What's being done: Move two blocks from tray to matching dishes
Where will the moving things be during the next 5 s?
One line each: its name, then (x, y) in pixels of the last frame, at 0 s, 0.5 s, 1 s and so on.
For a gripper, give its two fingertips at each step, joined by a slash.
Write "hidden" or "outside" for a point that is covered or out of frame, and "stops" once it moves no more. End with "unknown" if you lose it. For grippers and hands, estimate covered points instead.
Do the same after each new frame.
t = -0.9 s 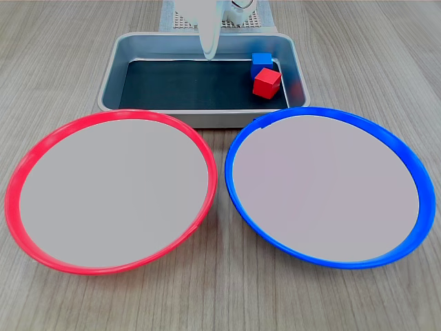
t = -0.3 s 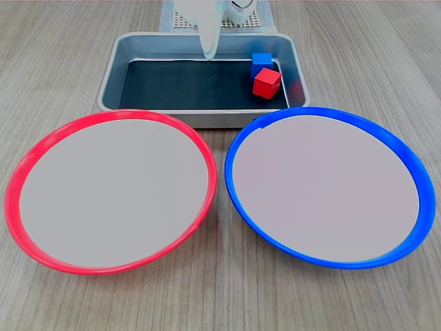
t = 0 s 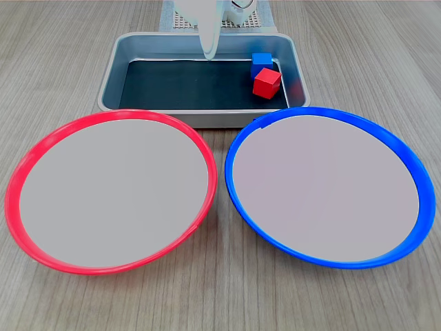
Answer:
blue cube: (262, 66) (262, 66) (262, 66) (262, 67) (258, 61) (251, 59) (247, 63) (298, 110) (345, 212) stops
white robot gripper: (209, 59)/(207, 53) (215, 55)/(214, 49) (234, 32)/(254, 52) (240, 45)/(267, 62) (238, 54)/(269, 67) (233, 51)/(264, 66) (238, 55)/(261, 65) (281, 85)/(314, 101) (275, 125)/(330, 147) (216, 66)/(249, 78) (238, 73)/(278, 85)

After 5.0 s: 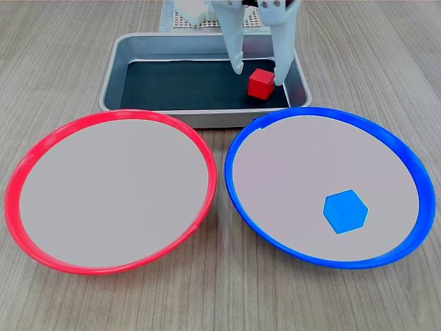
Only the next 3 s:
red cube: (262, 83) (244, 62) (151, 133) (135, 189) (136, 199) stops
white robot gripper: (238, 73)/(278, 85) (229, 56)/(257, 69) (150, 128)/(152, 146) (114, 102)/(110, 109) (142, 80)/(139, 81) (182, 67)/(180, 64) (206, 59)/(204, 54)

